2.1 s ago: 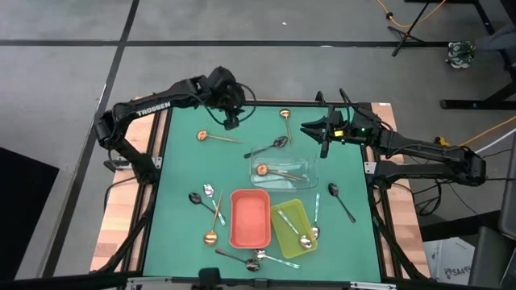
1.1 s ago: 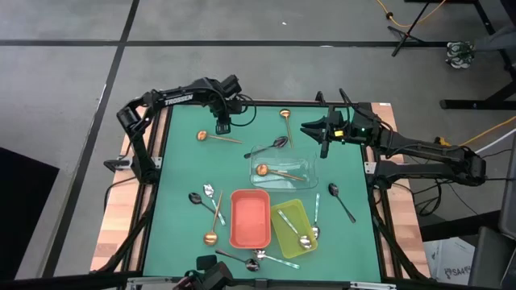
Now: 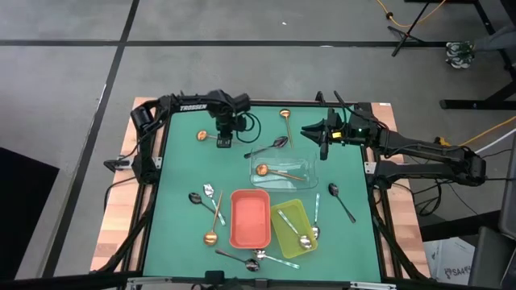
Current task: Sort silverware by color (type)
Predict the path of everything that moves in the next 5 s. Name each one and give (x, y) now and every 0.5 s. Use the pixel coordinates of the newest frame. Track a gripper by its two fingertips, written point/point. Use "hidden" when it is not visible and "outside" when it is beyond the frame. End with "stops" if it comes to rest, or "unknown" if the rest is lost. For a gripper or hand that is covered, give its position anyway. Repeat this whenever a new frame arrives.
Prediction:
copper spoon: (218, 138) (218, 138) (218, 138) (218, 140) (222, 136) (239, 135) (258, 136) (274, 140) (277, 156) (279, 170) (278, 175)
robot's left gripper: (229, 136)/(228, 141) (228, 139)/(227, 144) (223, 141)/(223, 145) (224, 142)/(224, 143) (228, 134)/(228, 135) (243, 124)/(243, 125) (268, 128)/(268, 129) (283, 146)/(283, 147) (286, 167)/(286, 167) (285, 172)/(285, 173) (286, 174)/(285, 176)

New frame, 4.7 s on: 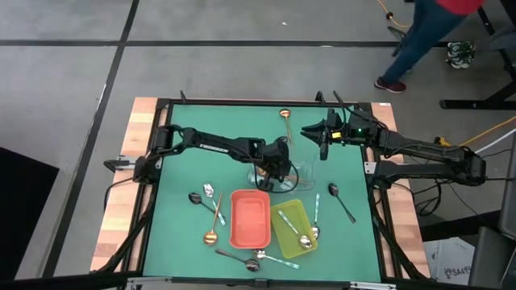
robot's left gripper: (285, 174)/(284, 175) (288, 173)/(288, 175) (289, 173)/(288, 175) (289, 173)/(288, 175) (289, 170)/(288, 172) (278, 155)/(278, 157) (249, 152)/(249, 154) (233, 165)/(233, 168) (237, 173)/(237, 176) stops
robot's right gripper: (301, 132)/(302, 129) (301, 132)/(302, 129) (301, 132)/(302, 129) (301, 133)/(302, 129) (301, 133)/(302, 129) (302, 135)/(303, 132) (308, 151)/(308, 147) (315, 173)/(314, 169) (323, 188)/(322, 184) (323, 204)/(322, 202) (326, 202)/(328, 199)

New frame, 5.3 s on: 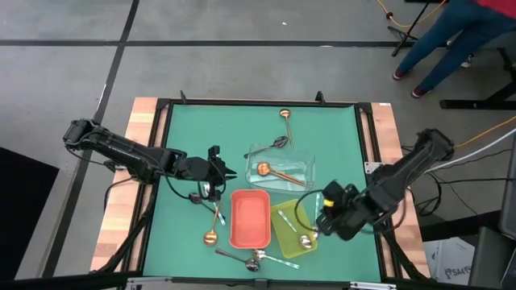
silver spoon: (316, 218) (316, 218) (316, 218) (316, 218) (316, 218) (316, 218) (316, 218) (318, 218) (323, 218) (327, 217) (331, 216)

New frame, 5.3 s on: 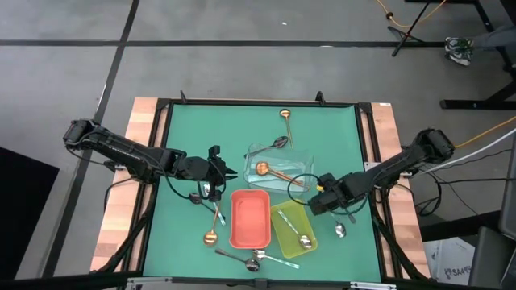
silver spoon: (334, 216) (321, 220) (309, 223) (296, 227) (295, 230) stops
robot's left gripper: (238, 174)/(238, 176) (238, 174)/(238, 176) (238, 174)/(238, 176) (238, 174)/(238, 176) (238, 174)/(238, 176) (238, 174)/(238, 176) (238, 174)/(238, 176) (238, 174)/(238, 176) (238, 175)/(238, 177) (226, 197)/(227, 201) (213, 219)/(215, 220)
robot's right gripper: (325, 202)/(325, 202) (316, 209)/(316, 209) (291, 206)/(291, 206) (284, 214)/(284, 214) (284, 218)/(284, 217) (284, 218)/(284, 217) (283, 218)/(284, 217) (283, 220)/(285, 216) (284, 222)/(285, 218) (285, 223)/(286, 219) (291, 219)/(290, 214)

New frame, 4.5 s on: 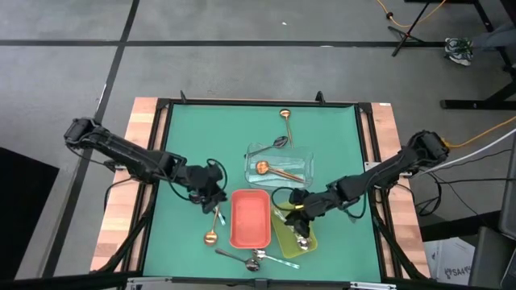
robot's left gripper: (226, 197)/(227, 201) (213, 219)/(215, 220) (211, 231)/(213, 231) (213, 228)/(214, 229) (215, 225)/(216, 225) (214, 225)/(217, 226) (213, 221)/(218, 223) (213, 221)/(217, 223) (214, 221)/(215, 222) (215, 223)/(215, 223) (225, 219)/(225, 219)
robot's right gripper: (285, 223)/(286, 219) (291, 219)/(290, 214) (298, 207)/(297, 201) (299, 203)/(298, 197) stops

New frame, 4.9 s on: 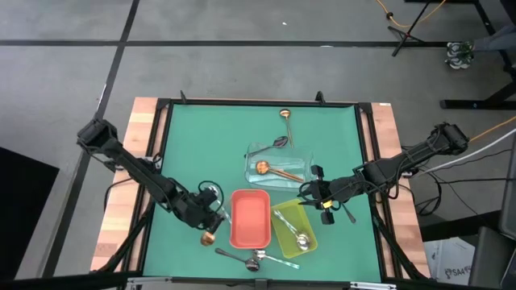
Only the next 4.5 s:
copper spoon: (214, 222) (235, 199) (253, 160) (264, 162) (274, 164) (278, 165) (279, 165) (279, 165) (281, 171) (281, 174)
robot's left gripper: (220, 223)/(221, 223) (240, 199)/(240, 199) (257, 157)/(257, 157) (273, 150)/(273, 151) (283, 163)/(283, 164) stops
robot's right gripper: (299, 203)/(298, 197) (299, 203)/(298, 197) (299, 195)/(299, 189) (303, 169)/(304, 163) (307, 163)/(309, 157) stops

